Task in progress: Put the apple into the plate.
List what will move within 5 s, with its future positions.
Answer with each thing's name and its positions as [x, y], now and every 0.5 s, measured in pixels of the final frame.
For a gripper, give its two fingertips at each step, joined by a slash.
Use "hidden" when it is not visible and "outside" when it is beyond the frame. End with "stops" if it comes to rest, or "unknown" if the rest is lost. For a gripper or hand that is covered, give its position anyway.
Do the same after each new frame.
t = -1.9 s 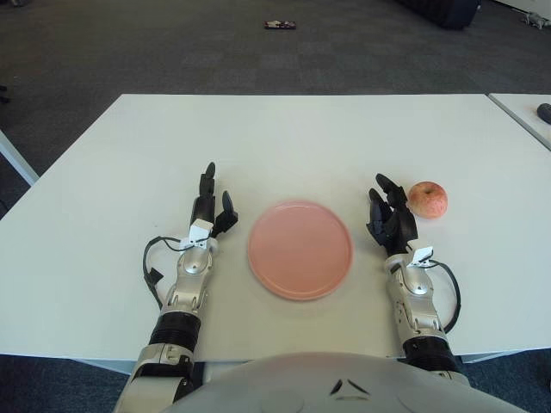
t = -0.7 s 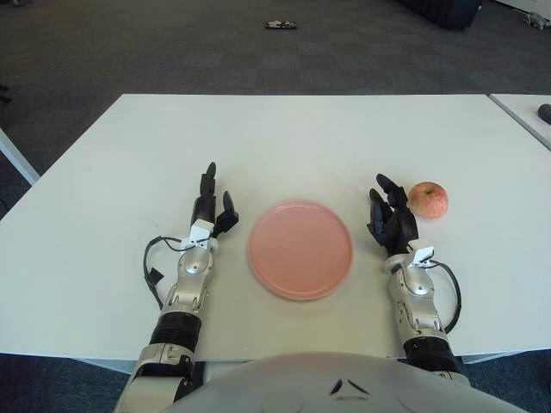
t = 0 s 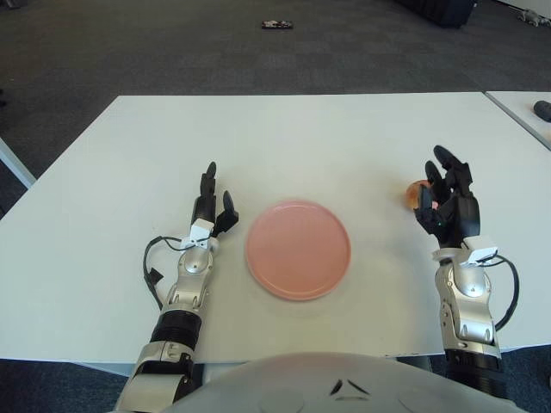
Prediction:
left gripper: [226, 192]/[213, 163] [229, 190]/[216, 161] [231, 190]/[218, 161] [233, 189]/[220, 160] stops
right gripper: [422, 186]/[436, 147] [446, 147]/[487, 95] [471, 128]/[530, 77] [464, 110]/[546, 39] [448, 142]/[504, 70] [440, 167]/[469, 96] [441, 176]/[459, 106] [440, 187]/[446, 118] [436, 197]/[433, 125] [428, 205]/[419, 133] [414, 213]/[400, 143]

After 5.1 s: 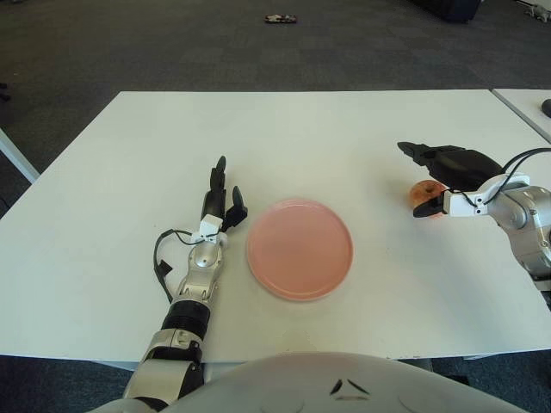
right gripper: [413, 213]/[398, 144] [417, 212]/[401, 144] [422, 207]/[408, 143] [428, 206]/[419, 144] [429, 206]/[422, 146] [429, 206]/[420, 146] [429, 206]/[420, 146] [429, 206]/[420, 146] [429, 206]/[420, 146] [422, 218]/[411, 157] [417, 218]/[405, 159]

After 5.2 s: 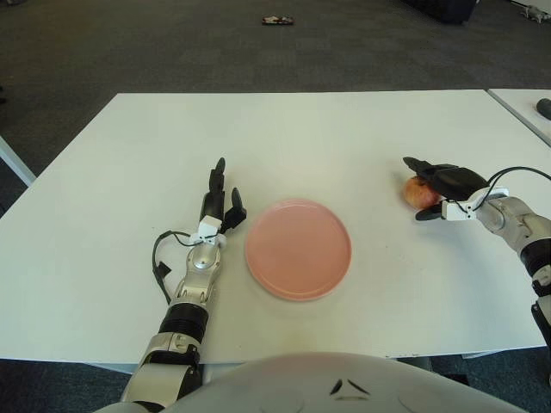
right gripper: [416, 217]/[404, 158] [417, 217]/[405, 158] [416, 217]/[405, 158] [416, 217]/[405, 162] [415, 217]/[408, 175] [412, 216]/[408, 172] [412, 217]/[409, 172] [411, 217]/[409, 172] [409, 216]/[407, 173] stops

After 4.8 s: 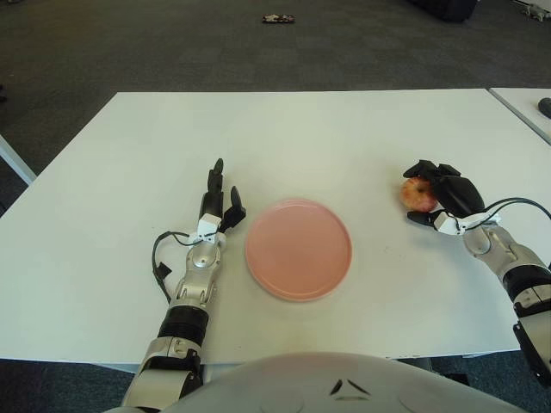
red apple: [419, 194] [418, 195] [422, 160] [399, 159] [376, 157] [352, 161] [327, 188] [301, 214] [296, 221] [297, 224] [299, 228]
right gripper: [407, 215]/[404, 176] [405, 215]/[402, 176] [407, 183]/[406, 138] [385, 184]/[382, 135] [364, 186]/[358, 133] [342, 192]/[332, 137] [324, 220]/[303, 168] [305, 247]/[274, 199] [301, 254]/[269, 207] [301, 255]/[270, 211] [303, 257]/[272, 214]

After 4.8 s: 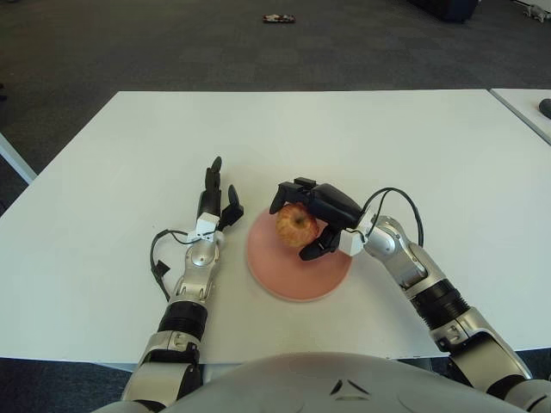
red apple: [297, 225] [302, 232] [306, 238] [308, 247] [308, 257] [309, 267] [306, 249] [301, 234] [293, 235] [301, 245] [310, 256]
right gripper: [300, 256]/[270, 213] [307, 258]/[275, 217] [315, 261]/[279, 221] [321, 255]/[281, 210] [327, 247]/[281, 196] [333, 239]/[282, 182] [380, 170]/[329, 124] [416, 119]/[368, 85] [418, 142]/[377, 119] [431, 157]/[394, 132] [445, 172]/[412, 145]

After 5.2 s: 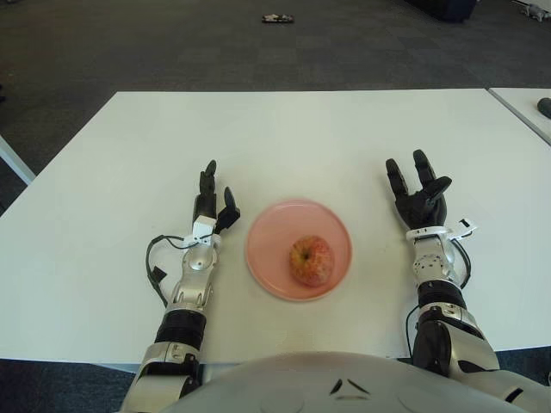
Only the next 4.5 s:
red apple: [312, 261] [313, 249] [306, 250] [303, 256] [304, 251] [307, 252] [312, 255] [316, 253] stops
right gripper: [449, 180]/[418, 151] [434, 184]/[420, 156] [410, 185]/[413, 153] [403, 186]/[412, 148] [402, 188]/[411, 151] [404, 190]/[412, 153] [406, 193]/[407, 158] [402, 198]/[392, 168] stops

